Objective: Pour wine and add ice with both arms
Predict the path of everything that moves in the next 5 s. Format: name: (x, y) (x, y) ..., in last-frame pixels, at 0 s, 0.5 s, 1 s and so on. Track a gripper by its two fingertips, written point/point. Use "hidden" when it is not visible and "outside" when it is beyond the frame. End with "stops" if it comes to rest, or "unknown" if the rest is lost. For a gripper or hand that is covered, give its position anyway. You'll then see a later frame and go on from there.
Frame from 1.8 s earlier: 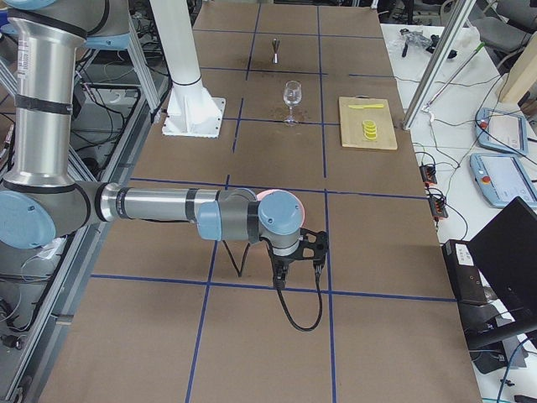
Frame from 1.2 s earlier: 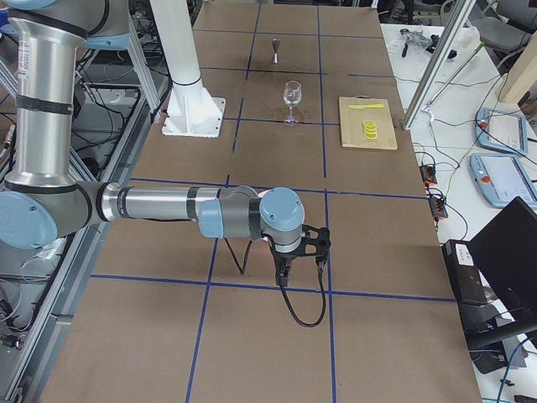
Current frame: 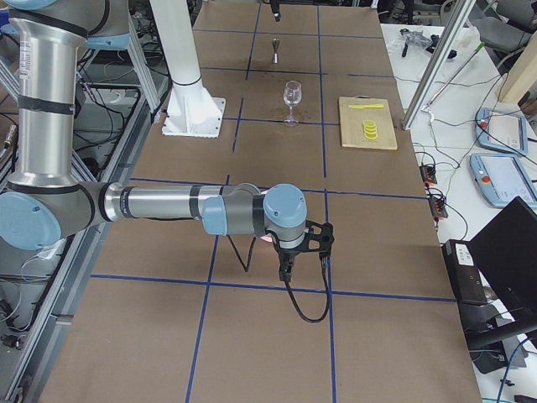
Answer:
robot's left gripper: (278, 21)/(277, 24) (273, 28)/(272, 33) (268, 33)/(269, 38) (268, 35)/(269, 40) (264, 44)/(265, 51) (267, 43)/(269, 51) (268, 49)/(270, 56) (270, 50)/(272, 58) (274, 49)/(276, 56) (277, 50)/(280, 57) (278, 53)/(280, 59)
robot's right gripper: (292, 243)/(288, 273) (290, 244)/(285, 274) (287, 243)/(282, 274) (290, 235)/(287, 265) (288, 234)/(284, 264) (289, 230)/(286, 260) stops

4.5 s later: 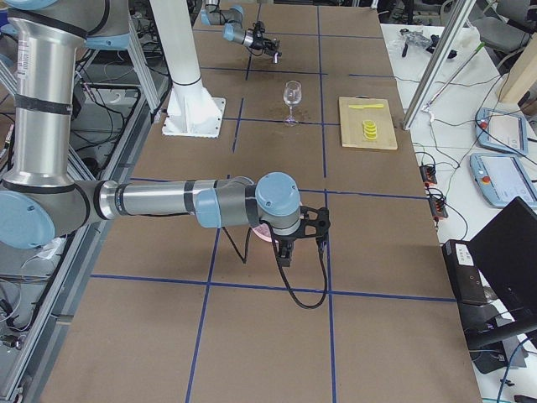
steel jigger: (275, 51) (275, 51) (275, 51) (275, 51) (275, 51) (275, 51) (275, 51) (275, 51) (278, 46) (281, 40) (284, 40)
robot's left gripper: (277, 50)/(280, 57) (278, 53)/(280, 59) (280, 53)/(281, 58) (280, 53)/(281, 57) (280, 53)/(281, 57) (280, 54)/(281, 57) (279, 55)/(280, 58) (279, 56)/(280, 58) (280, 52)/(281, 54) (284, 44)/(285, 46) (288, 45)/(288, 47)

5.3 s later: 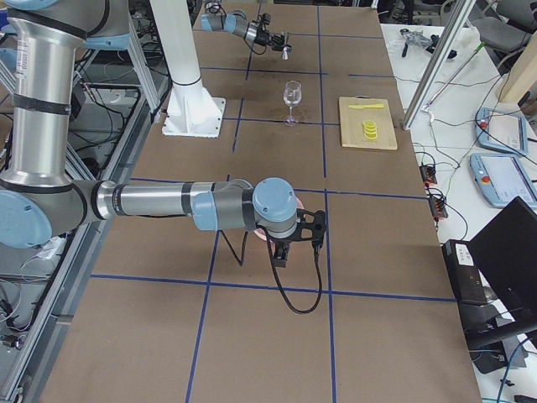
steel jigger: (285, 46) (285, 51) (285, 56) (285, 60) (288, 62) (290, 64) (293, 66) (295, 65) (296, 65) stops
robot's left gripper: (290, 50)/(290, 52) (290, 56)/(290, 58) (290, 65)/(289, 67) (291, 66)/(290, 68) (296, 64)/(295, 67) (300, 66)/(299, 69) (300, 70)/(299, 74) (302, 71)/(301, 74) (305, 69)/(304, 74) (307, 72)/(306, 76) (308, 73)/(306, 78)

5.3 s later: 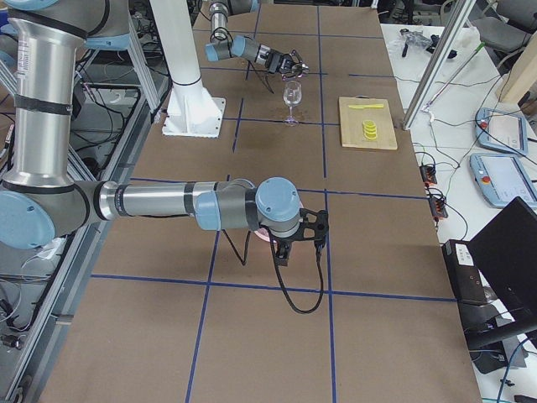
steel jigger: (300, 69) (301, 66) (302, 63) (302, 61) (303, 59) (302, 55) (300, 49) (299, 42) (297, 35) (295, 31) (293, 29)
robot's left gripper: (309, 73)/(307, 77) (310, 69)/(308, 73) (311, 67)/(309, 71) (312, 63)/(310, 67) (311, 63)/(310, 66) (310, 61)/(309, 65) (309, 54)/(308, 58) (308, 50)/(306, 55) (304, 42)/(303, 46) (301, 31)/(300, 35) (298, 33)/(297, 36)
robot's right gripper: (290, 226)/(285, 256) (290, 226)/(286, 256) (291, 223)/(287, 253) (296, 208)/(291, 238) (298, 191)/(292, 219) (301, 183)/(296, 210) (303, 181)/(299, 207) (305, 180)/(300, 206) (304, 183)/(300, 209) (304, 190)/(301, 215) (301, 191)/(299, 215)

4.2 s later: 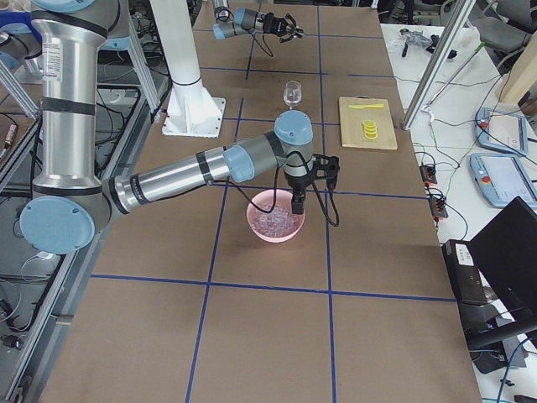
steel jigger: (296, 32) (294, 30) (292, 29) (292, 30) (291, 30) (291, 31) (290, 31) (290, 31) (290, 32) (289, 35) (287, 40)
clear ice cube: (277, 222) (277, 222) (277, 222) (277, 222) (277, 222) (277, 222) (277, 221) (276, 218) (275, 215) (276, 206) (278, 193)
robot's left gripper: (302, 35)/(301, 39) (300, 32)/(298, 35) (298, 33)/(296, 36) (297, 35)/(295, 37) (296, 36)/(295, 38) (296, 37)/(294, 39) (296, 37)/(294, 39) (295, 37)/(294, 39) (295, 37)/(294, 39) (295, 40)/(294, 42) (293, 47)/(292, 49)
robot's right gripper: (304, 186)/(300, 211) (303, 192)/(301, 217) (296, 190)/(294, 212) (289, 195)/(287, 217) (286, 201)/(284, 222) (283, 205)/(281, 222) (280, 208)/(279, 222) (279, 213)/(278, 222) (279, 214)/(278, 219) (278, 201)/(278, 207) (282, 184)/(282, 190)

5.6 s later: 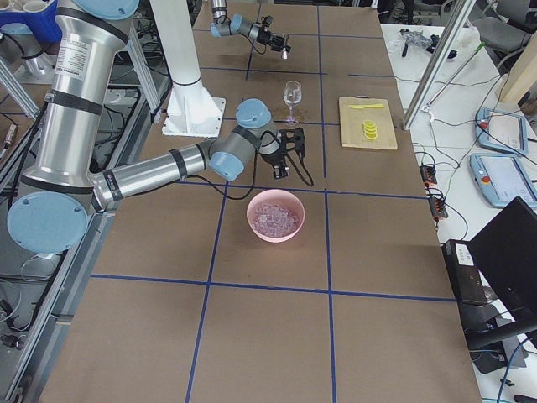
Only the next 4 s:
steel jigger: (284, 46) (285, 51) (286, 55) (286, 60) stops
clear ice cube: (281, 176) (282, 175) (282, 174) (283, 173) (283, 173) (283, 173) (284, 172) (287, 167) (290, 163)
robot's left gripper: (289, 52)/(288, 54) (289, 61)/(288, 63) (289, 65)/(288, 67) (291, 65)/(290, 67) (293, 64)/(292, 66) (293, 64)/(292, 66) (293, 63)/(292, 66) (293, 61)/(290, 67) (290, 58)/(286, 66)
robot's right gripper: (284, 169)/(285, 176) (286, 166)/(287, 172) (286, 165)/(287, 171) (286, 165)/(287, 171) (286, 165)/(287, 171) (286, 166)/(287, 172) (287, 164)/(288, 170) (290, 159)/(290, 165) (293, 155)/(294, 161)

